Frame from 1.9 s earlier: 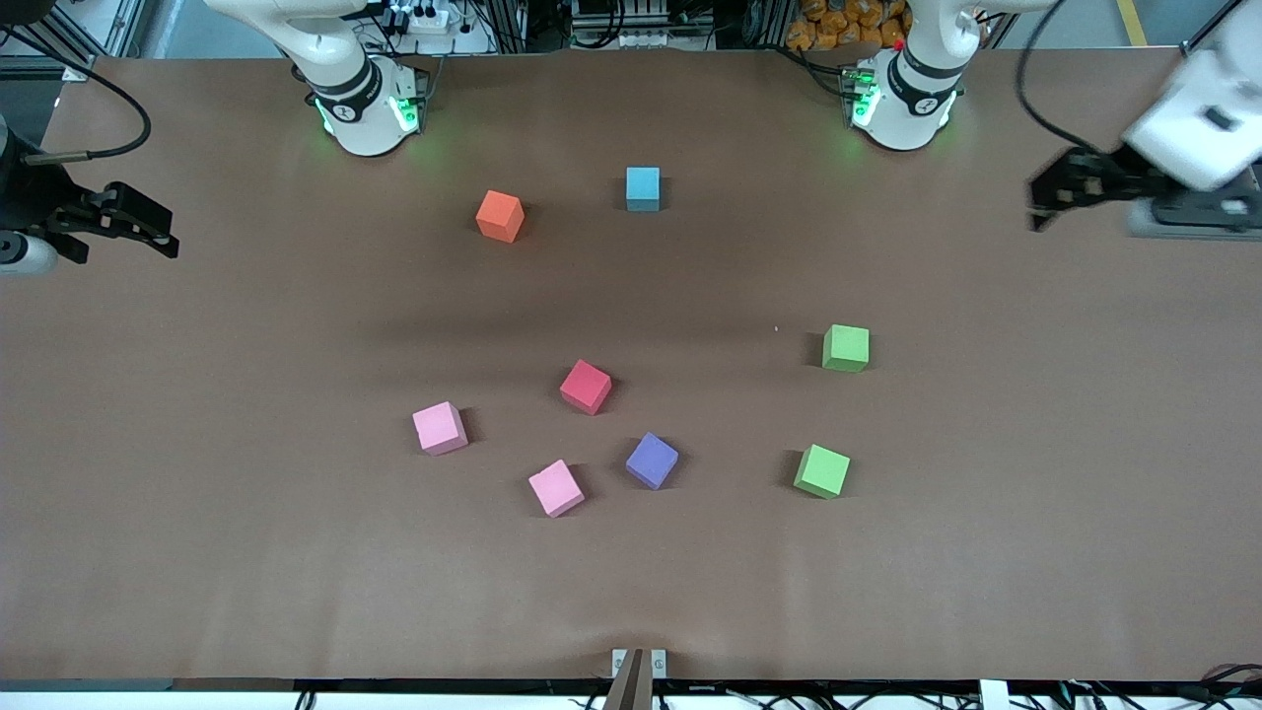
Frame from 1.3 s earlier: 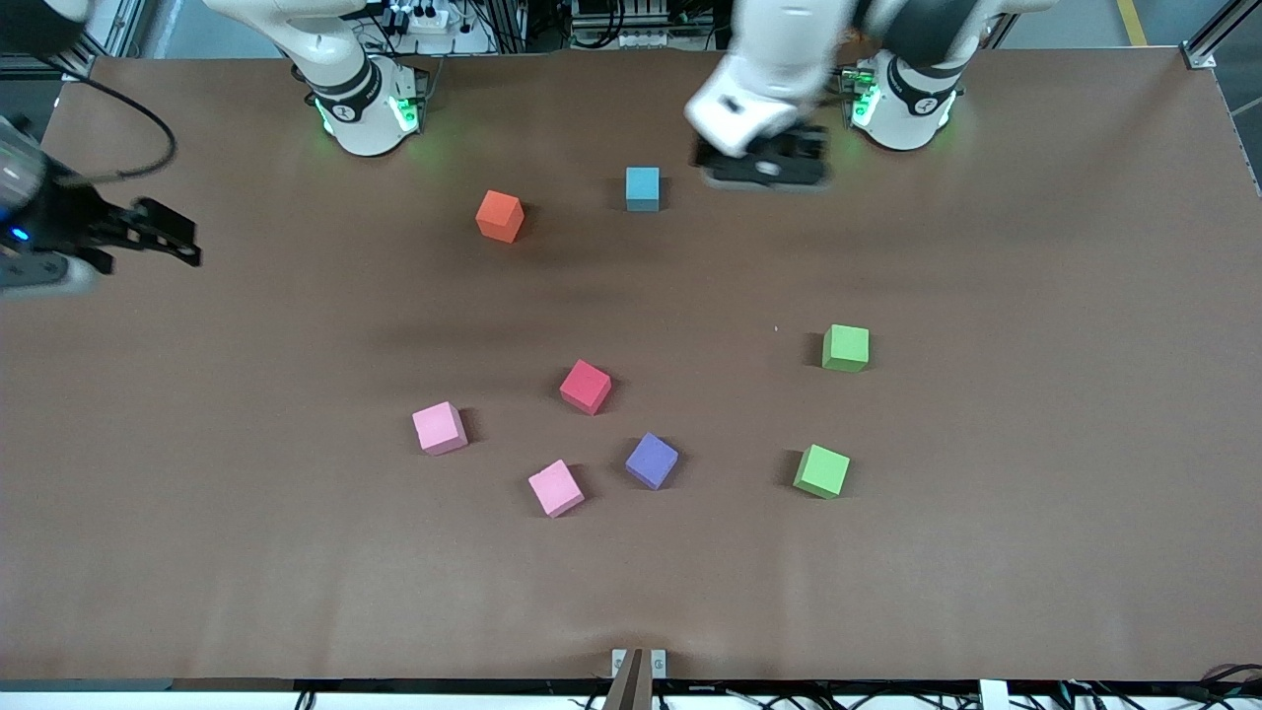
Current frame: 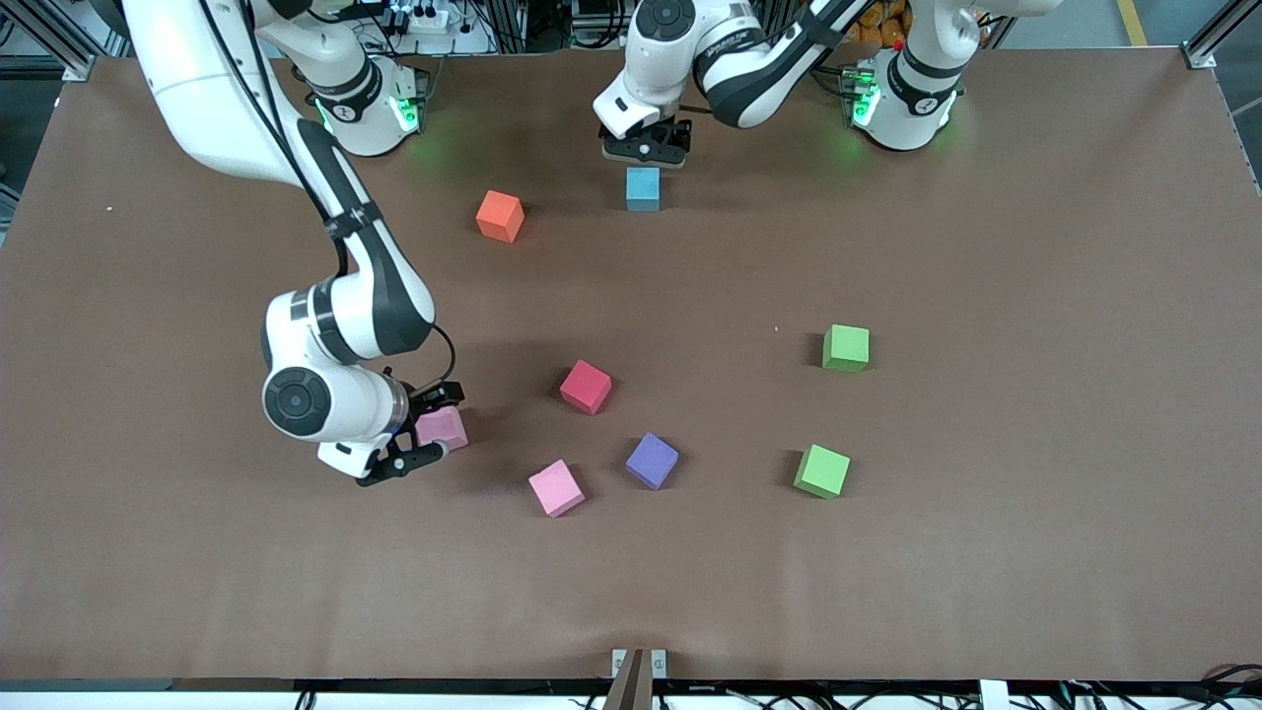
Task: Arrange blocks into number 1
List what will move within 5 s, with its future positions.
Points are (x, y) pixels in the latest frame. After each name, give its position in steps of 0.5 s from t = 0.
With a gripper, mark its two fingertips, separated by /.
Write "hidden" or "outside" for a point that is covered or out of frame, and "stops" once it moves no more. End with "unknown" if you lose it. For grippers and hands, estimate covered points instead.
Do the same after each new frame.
pink cube: (440, 428) (440, 428) (440, 428) (439, 426) (432, 406) (426, 386) (446, 363) (458, 349) (488, 330) (544, 300) (620, 238)
robot's left gripper: (616, 148)/(665, 155) (623, 166)/(671, 173) (617, 175)/(664, 178) (621, 182)/(663, 185) (625, 179)/(653, 178) (623, 172)/(649, 171) (621, 163)/(647, 162) (613, 160)/(658, 157) (611, 167)/(660, 162) (655, 230)/(711, 229) (785, 312)/(845, 318)
robot's right gripper: (401, 421)/(452, 401) (417, 437)/(465, 413) (416, 438)/(464, 414) (418, 436)/(462, 414) (409, 426)/(441, 412) (368, 386)/(404, 372) (424, 355)/(460, 344) (429, 339)/(465, 329) (469, 317)/(506, 310) (516, 295)/(552, 291) (597, 236)/(630, 233)

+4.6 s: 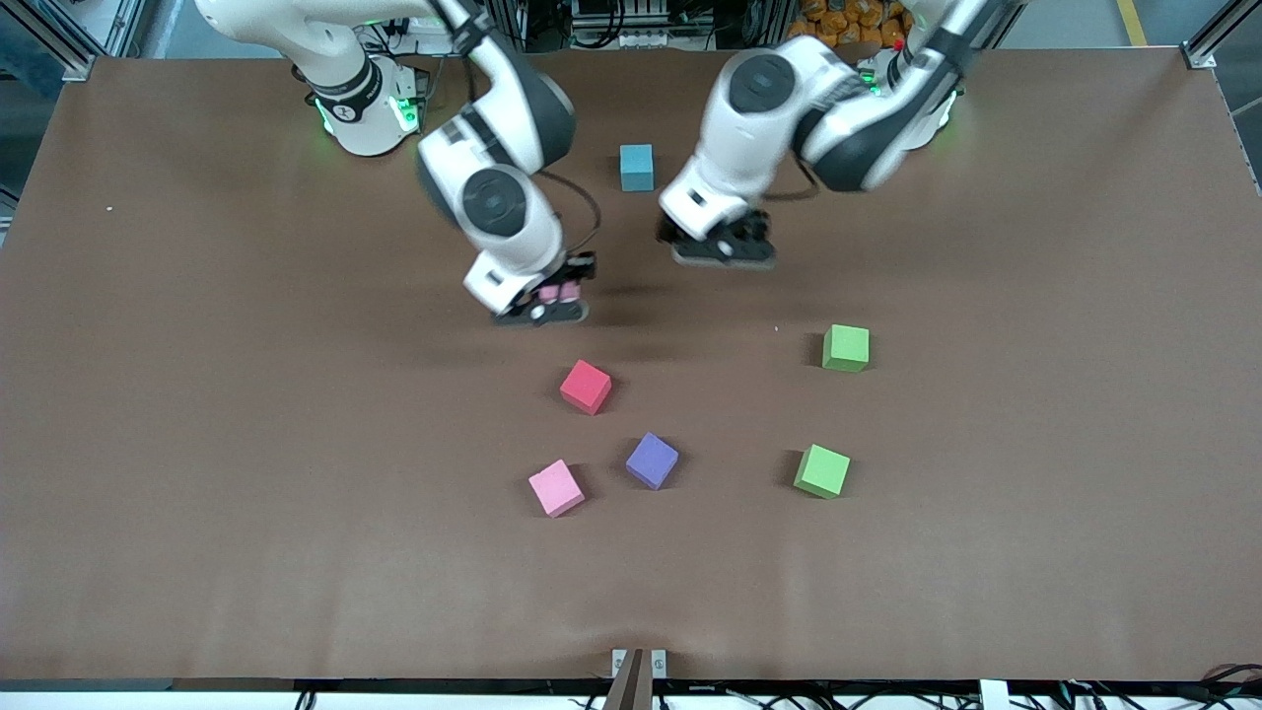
pink cube: (560, 292) (624, 232) (637, 215) (639, 210) stops
robot's left gripper: (673, 250)/(730, 252) (809, 322)/(868, 328) (846, 343)/(900, 350) (824, 347)/(876, 354) (823, 342)/(874, 351) (823, 338)/(873, 347) (824, 340)/(865, 347) (826, 342)/(858, 347) (819, 340)/(850, 343) (747, 301)/(777, 300) (670, 261)/(700, 261)
robot's right gripper: (538, 283)/(574, 280) (608, 225)/(640, 221) (615, 209)/(646, 206) (622, 207)/(652, 204) (623, 201)/(653, 198) (626, 195)/(656, 192) (622, 194)/(661, 190) (618, 209)/(666, 206) (572, 288)/(626, 284) (535, 390)/(590, 376) (506, 465)/(559, 441)

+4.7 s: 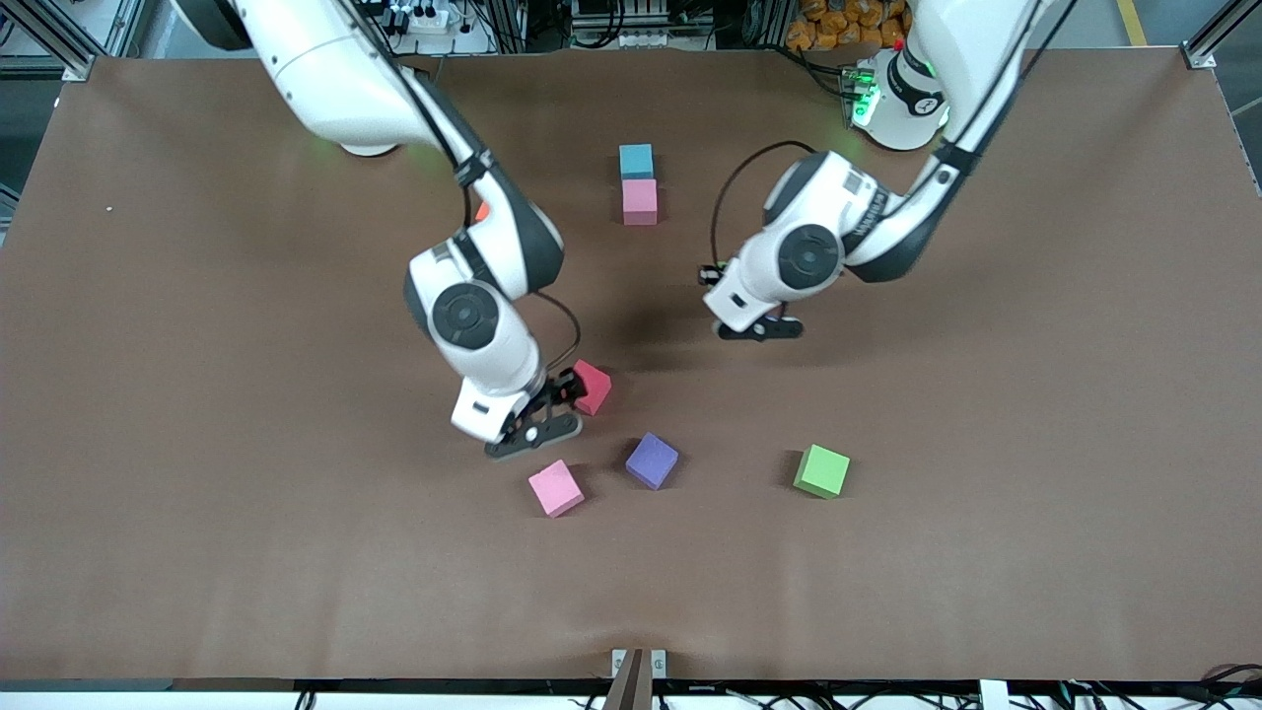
pink cube: (556, 487) (556, 487) (556, 487) (556, 487) (556, 487) (556, 487) (550, 494) (551, 479) (570, 444) (606, 355) (628, 303)
robot's left gripper: (712, 279)/(742, 278) (642, 252)/(672, 252) (627, 248)/(655, 247) (630, 245)/(658, 244) (627, 243)/(655, 241) (623, 231)/(651, 230) (618, 231)/(660, 228) (608, 233)/(657, 230) (675, 283)/(730, 284) (769, 354)/(826, 366) (801, 405)/(861, 421)
robot's right gripper: (514, 428)/(568, 409) (515, 482)/(567, 457) (518, 503)/(568, 477) (519, 503)/(568, 477) (521, 504)/(571, 477) (528, 507)/(578, 480) (527, 511)/(570, 488) (537, 501)/(568, 484) (563, 452)/(596, 443) (596, 360)/(629, 355) (611, 314)/(642, 311)

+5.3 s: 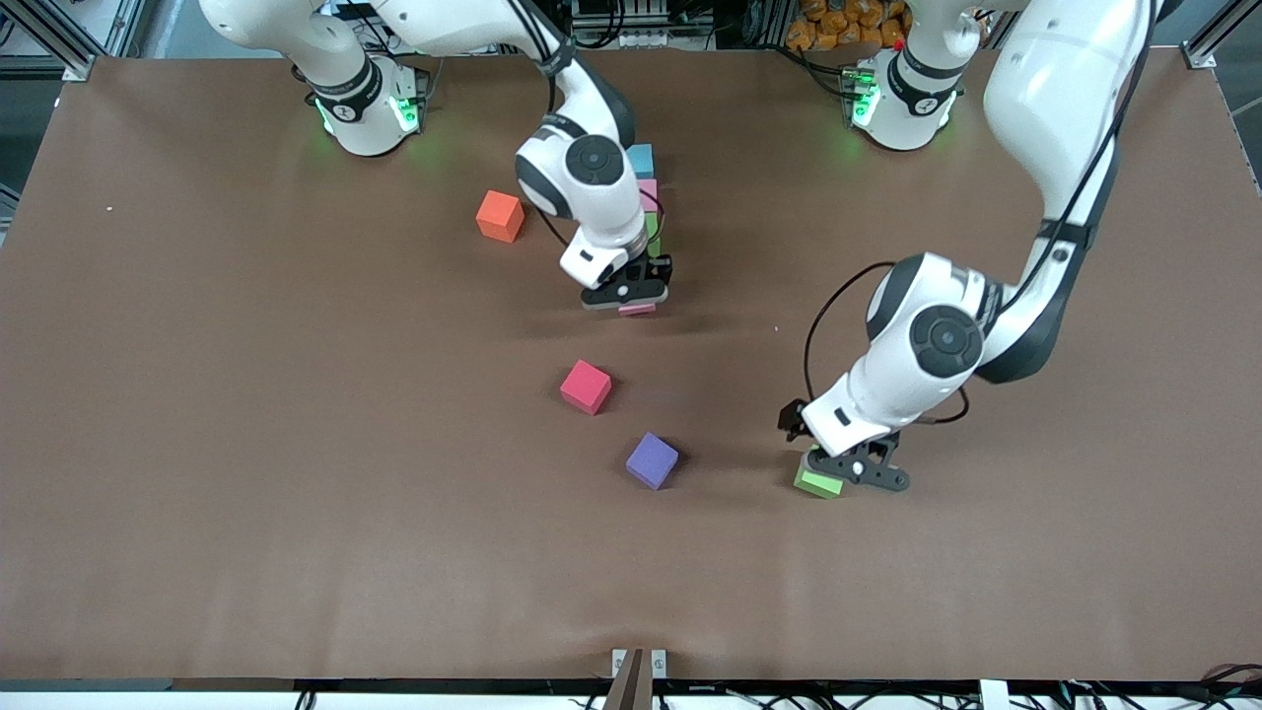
pink cube: (635, 292) (643, 274) (643, 272) (646, 265) stops
green cube: (822, 471) (822, 471) (822, 471) (822, 471) (814, 465) (797, 438) (775, 416) hidden hidden hidden (661, 306)
robot's left gripper: (792, 436)/(850, 450) (804, 462)/(859, 483) (799, 459)/(852, 483) (800, 461)/(841, 480) (799, 463)/(832, 477) (783, 430)/(815, 439) (765, 407)/(796, 416) (712, 359)/(743, 358) (664, 314)/(693, 310) (645, 299)/(674, 295) (642, 300)/(671, 296)
robot's right gripper: (620, 300)/(650, 297) (628, 280)/(657, 276) (629, 277)/(658, 274) (633, 272)/(661, 269) (635, 266)/(663, 262) (632, 263)/(664, 259) (621, 267)/(671, 263) (570, 313)/(623, 311) (443, 373)/(499, 367) (321, 383)/(379, 377) (259, 322)/(319, 311)

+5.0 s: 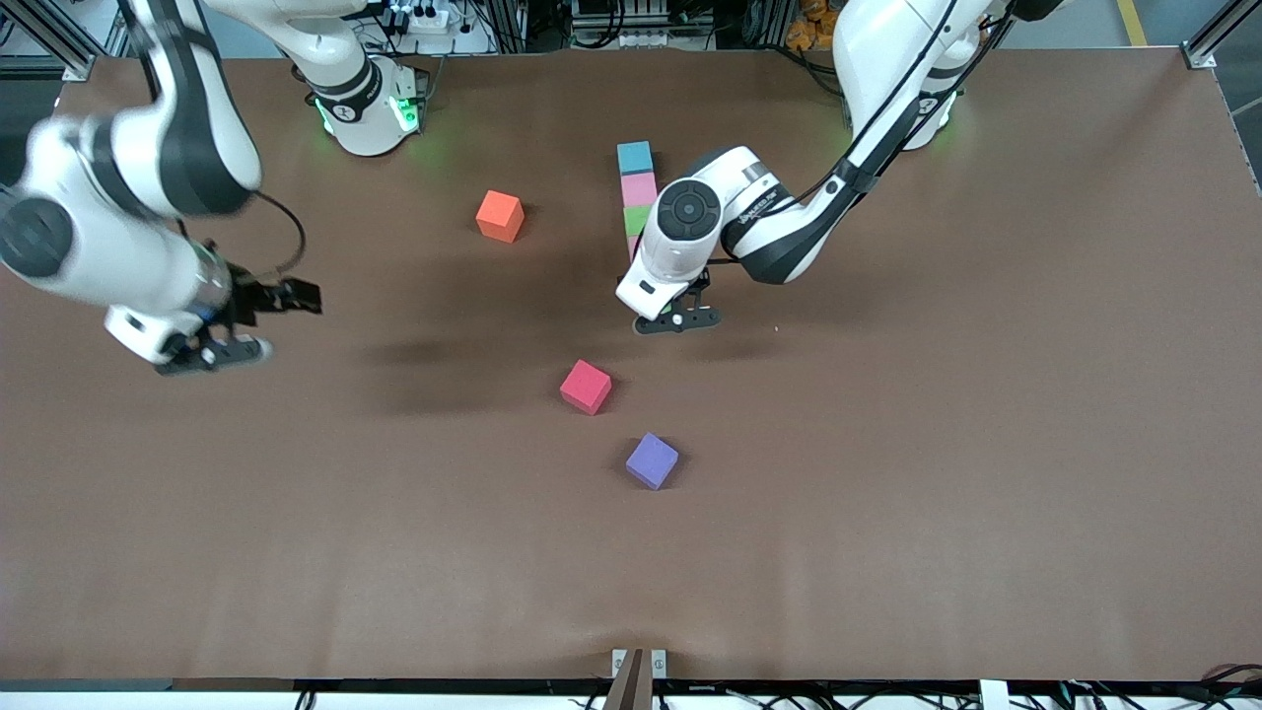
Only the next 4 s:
robot's left gripper: (642, 300)/(671, 296) (639, 300)/(668, 297) (637, 296)/(665, 293) (624, 296)/(674, 291) (634, 298)/(691, 292) (718, 288)/(787, 286) (832, 266)/(906, 261) (977, 259)/(1056, 253) (1033, 236)/(1116, 230)
robot's right gripper: (257, 321)/(317, 309) (176, 305)/(251, 291) (95, 285)/(185, 269) (95, 285)/(184, 270) (102, 265)/(187, 255) (79, 253)/(166, 244) stops

